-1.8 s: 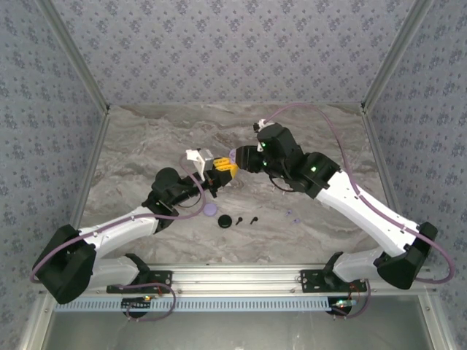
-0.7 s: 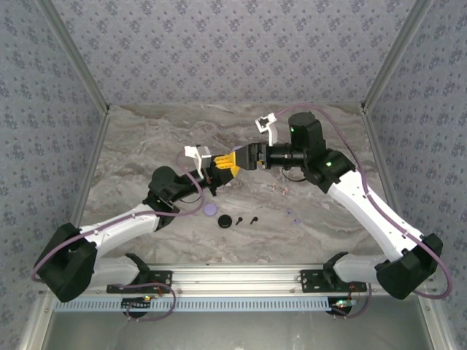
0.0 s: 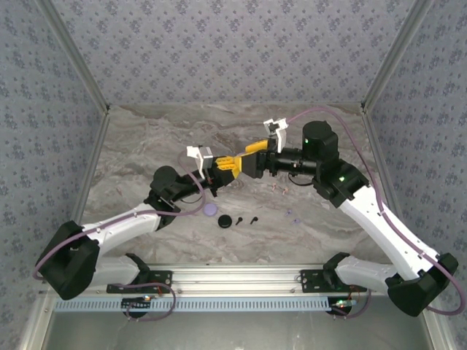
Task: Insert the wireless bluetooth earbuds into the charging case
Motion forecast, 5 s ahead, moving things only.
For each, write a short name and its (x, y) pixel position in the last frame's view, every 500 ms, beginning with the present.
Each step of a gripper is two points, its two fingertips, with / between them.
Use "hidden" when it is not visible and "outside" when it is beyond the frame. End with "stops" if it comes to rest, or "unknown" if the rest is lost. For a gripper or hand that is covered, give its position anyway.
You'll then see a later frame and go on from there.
purple charging case: (210, 209) (210, 209) (210, 209) (210, 209) (210, 209) hidden hidden hidden hidden (212, 192) hidden
robot's left gripper: (239, 162)/(240, 164) (234, 155)/(236, 156) (243, 163)/(245, 163) (238, 163)/(243, 163) (226, 154)/(239, 155) (182, 154)/(202, 155) (140, 181)/(161, 172) (137, 189)/(157, 177) (137, 189)/(157, 177) (148, 188)/(164, 179) (185, 176)/(193, 176)
robot's right gripper: (236, 159)/(247, 150) (281, 162)/(304, 164) (301, 177)/(325, 183) (303, 179)/(327, 186) (299, 177)/(323, 185) (259, 190)/(282, 181) (213, 209)/(223, 185) (209, 219)/(214, 196) (211, 218)/(214, 203) (212, 206)/(215, 194) (218, 184)/(222, 172)

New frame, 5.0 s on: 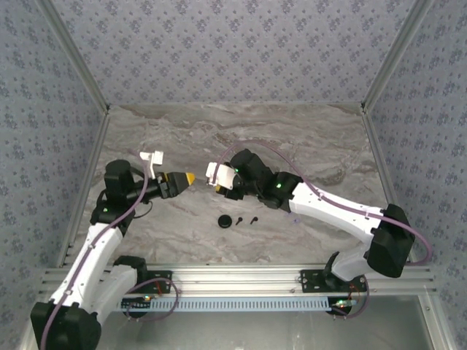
robot's left gripper: (184, 176)/(193, 176) (208, 179)/(214, 180) (213, 178)/(216, 179) (216, 179)/(217, 180) (218, 171)/(220, 174) (223, 170)/(224, 173) (223, 169)/(224, 173) (223, 169)/(225, 172) (221, 169)/(223, 173) (220, 172)/(221, 176) (219, 173)/(220, 177)
robot's right gripper: (218, 184)/(222, 172) (216, 183)/(219, 170) (216, 184)/(219, 171) (216, 187)/(222, 167) (238, 180)/(254, 155) (230, 173)/(244, 153) (230, 164)/(244, 146) (233, 157)/(248, 140) (274, 170)/(293, 172) (282, 205)/(296, 209) (284, 208)/(295, 211)

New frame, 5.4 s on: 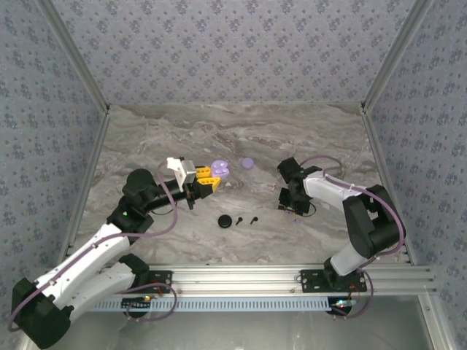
robot's right gripper: (284, 209)/(293, 212) (285, 209)/(291, 210) (285, 207)/(289, 209) (265, 167)/(270, 167) (232, 148)/(236, 146) (226, 156)/(231, 153) (222, 161)/(226, 159) stops

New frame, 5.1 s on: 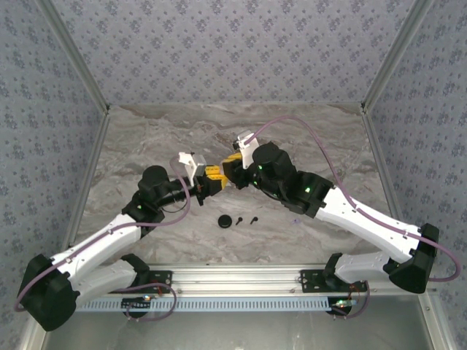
purple charging case: (228, 168) (227, 166) (226, 165) (226, 165) (225, 165) (226, 166) (226, 166) (229, 166) (242, 171) (248, 172) (249, 172)
purple earbud: hidden hidden (230, 166) (229, 166) (229, 166) (229, 167) (230, 167) (233, 168) (246, 172) (252, 174) hidden
robot's left gripper: (226, 172)/(228, 175) (226, 170)/(227, 173) (224, 169)/(226, 172) (223, 169)/(225, 172) (223, 169)/(225, 172) (224, 170)/(226, 173) (224, 170)/(226, 173) (225, 170)/(227, 173) (239, 177)/(241, 180) (245, 177)/(247, 180) (246, 177)/(248, 180)
robot's right gripper: (224, 162)/(230, 159) (228, 162)/(243, 155) (284, 194)/(298, 199) (292, 217)/(303, 223) (292, 216)/(301, 222) (293, 218)/(300, 223) (295, 220)/(301, 223) (296, 214)/(301, 216) (276, 173)/(281, 174) (260, 168)/(265, 168) (254, 167)/(260, 168)

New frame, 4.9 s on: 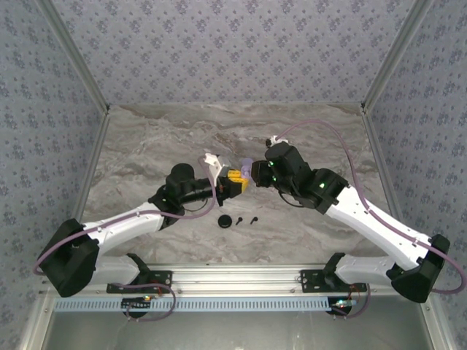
purple charging case: (249, 172) (249, 172) (248, 171) (248, 168) hidden hidden hidden (228, 154) (227, 156) hidden hidden
robot's left gripper: (246, 178)/(248, 180) (246, 178)/(248, 180) (246, 177)/(248, 180) (247, 173)/(248, 176) (247, 171)/(248, 174) (247, 171)/(249, 174) (247, 172)/(249, 175) (228, 152)/(231, 153) (229, 162)/(231, 162) (227, 166)/(230, 165) (222, 167)/(229, 165)
robot's right gripper: (255, 168)/(260, 168) (252, 168)/(257, 168) (249, 168)/(257, 169) (254, 155)/(270, 156) (241, 163)/(256, 161) (238, 163)/(250, 160) (247, 165)/(264, 161) (283, 168)/(308, 172) (288, 172)/(313, 178) stops

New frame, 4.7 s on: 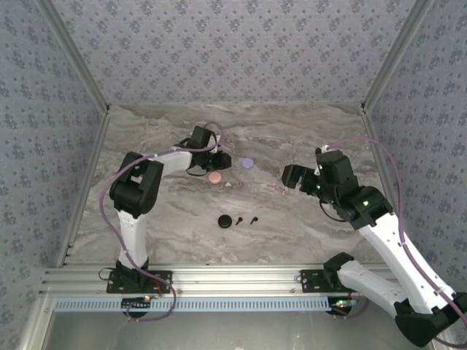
robot's left gripper: (226, 165)/(231, 165) (218, 165)/(228, 164) (196, 141)/(213, 141) (146, 167)/(170, 160) (136, 187)/(159, 176) (137, 187)/(159, 176) (137, 187)/(159, 176) (140, 187)/(161, 176) (166, 165)/(181, 162) (194, 159)/(203, 163) (213, 160)/(219, 165)
robot's right gripper: (288, 172)/(313, 179) (290, 176)/(316, 181) (274, 183)/(302, 184) (228, 206)/(253, 198) (219, 224)/(237, 213) (219, 226)/(234, 216) (220, 224)/(233, 216) (223, 224)/(233, 217) (225, 177)/(236, 168) (222, 165)/(230, 150) (222, 165)/(228, 149)

